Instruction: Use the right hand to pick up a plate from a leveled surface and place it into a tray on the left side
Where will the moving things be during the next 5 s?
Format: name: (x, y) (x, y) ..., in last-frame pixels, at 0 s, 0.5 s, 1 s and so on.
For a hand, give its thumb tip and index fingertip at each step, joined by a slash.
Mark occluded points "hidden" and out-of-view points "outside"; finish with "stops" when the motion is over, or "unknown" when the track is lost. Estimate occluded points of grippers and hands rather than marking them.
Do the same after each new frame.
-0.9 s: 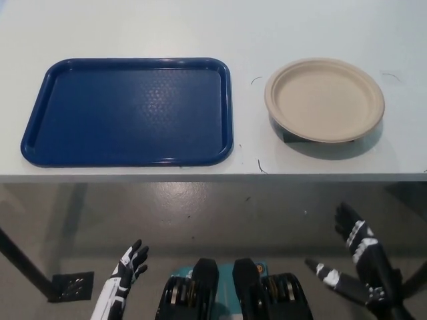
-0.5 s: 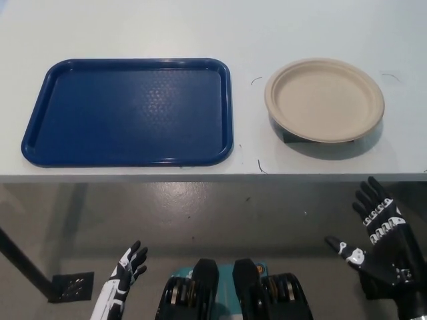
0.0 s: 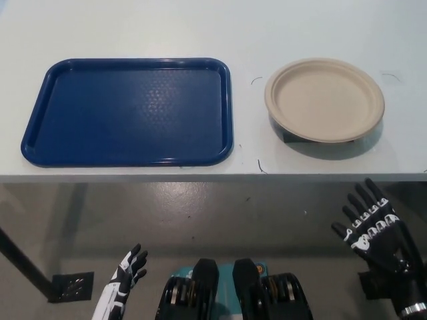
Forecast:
beige paper plate: (325, 100) (325, 100) (325, 100) (325, 100) (325, 100) (325, 100) (346, 94) (368, 97) (359, 51) (258, 27) (170, 56)
left robot hand: (139, 245)/(146, 251) (139, 245)/(146, 252) (140, 248)/(147, 254) (143, 252)/(149, 259) (146, 258)/(152, 264) (149, 260)/(155, 267) (151, 261)/(157, 268) (151, 261)/(157, 267) (151, 260)/(157, 267) (151, 257)/(157, 263) (154, 255)/(160, 261)
right robot hand: (333, 225)/(368, 179) (346, 201)/(356, 168) (345, 172)/(345, 156) (346, 149)/(337, 144) (344, 143)/(332, 143) (333, 124)/(319, 132) (338, 118)/(327, 124) (353, 125)/(345, 126) (342, 91)/(334, 97) (248, 67)/(242, 77) (163, 87)/(157, 93)

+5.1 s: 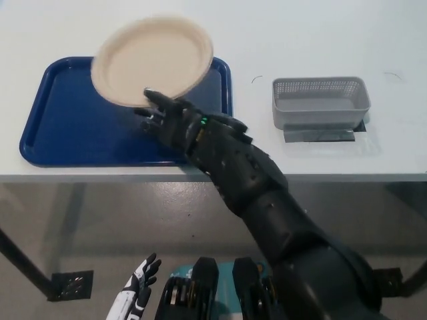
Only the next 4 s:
beige paper plate: (152, 61) (137, 82) (149, 90) (184, 118) (198, 129) stops
left robot hand: (155, 254)/(160, 261) (157, 253)/(163, 261) (159, 252)/(165, 259) (160, 252)/(165, 259) (161, 249)/(167, 257) (163, 247)/(168, 254) (163, 249)/(168, 257) (161, 256)/(167, 263) (160, 258)/(165, 265)
right robot hand: (145, 91)/(139, 97) (108, 91)/(122, 87) (129, 112)/(145, 105) (228, 192)/(241, 166) (304, 262)/(309, 209) (326, 295)/(341, 231) (319, 306)/(349, 254) (313, 315)/(346, 266) (310, 314)/(343, 261)

